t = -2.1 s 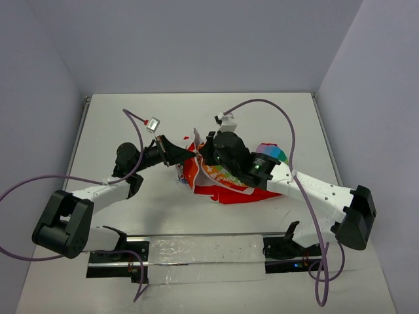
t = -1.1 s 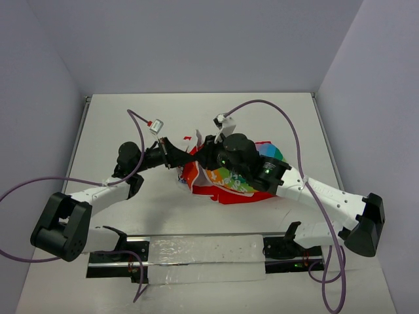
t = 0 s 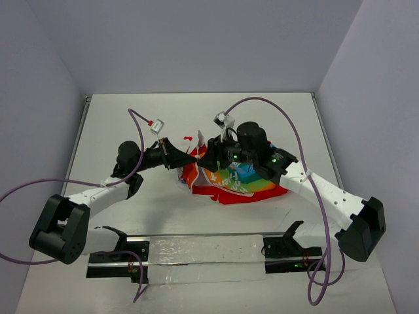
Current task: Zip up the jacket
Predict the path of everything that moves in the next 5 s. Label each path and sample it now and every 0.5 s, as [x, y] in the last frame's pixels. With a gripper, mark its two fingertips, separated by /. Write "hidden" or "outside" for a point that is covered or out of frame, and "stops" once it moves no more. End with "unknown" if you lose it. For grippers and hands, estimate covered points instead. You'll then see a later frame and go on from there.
robot's left gripper: [196, 159]/[196, 159] [196, 159]/[196, 159] [197, 158]/[197, 158] [197, 158]/[197, 158] [197, 157]/[197, 157] [197, 156]/[197, 156] [198, 156]/[198, 156] [193, 147]/[197, 148] [210, 164]/[211, 163] [215, 155]/[214, 153] [217, 144]/[217, 143]
robot's right gripper: [197, 162]/[205, 156] [198, 156]/[206, 151] [199, 155]/[201, 153] [200, 154]/[200, 154] [200, 152]/[200, 152] [200, 149]/[200, 149] [201, 148]/[201, 148] [213, 133]/[213, 133] [218, 130]/[218, 130] stops

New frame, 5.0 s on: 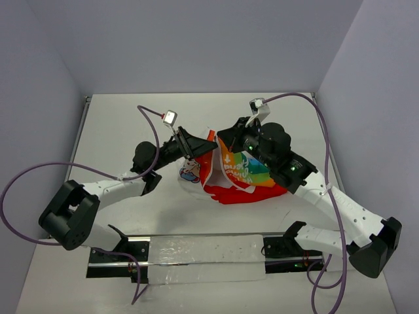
robot's left gripper: [217, 144]/[217, 143] [218, 145]/[218, 144] [217, 143]/[219, 141] [211, 131]/[214, 130] [210, 129]/[213, 128] [210, 134]/[212, 134] [209, 139]/[212, 140] [209, 141]/[212, 141] [214, 139]/[217, 139] stops

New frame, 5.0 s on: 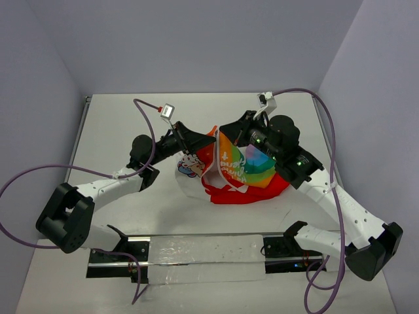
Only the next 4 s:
red and rainbow hooded jacket: [232, 168] [232, 168] [232, 168] [234, 164] [237, 152] [237, 145] [227, 138] [184, 163] [179, 162]
robot's left gripper: [215, 138]/[215, 138] [215, 138]/[215, 138] [217, 140]/[217, 140] [223, 158]/[223, 158] [225, 174]/[225, 174] [220, 177]/[220, 177] [192, 144]/[192, 144] [167, 129]/[184, 120] [143, 119]/[162, 111]
robot's right gripper: [221, 127]/[221, 127] [220, 127]/[220, 127] [223, 125]/[223, 125] [226, 114]/[226, 114] [238, 77]/[238, 77] [247, 71]/[247, 71] [259, 71]/[259, 71] [245, 106]/[266, 114] [258, 123]/[279, 132]

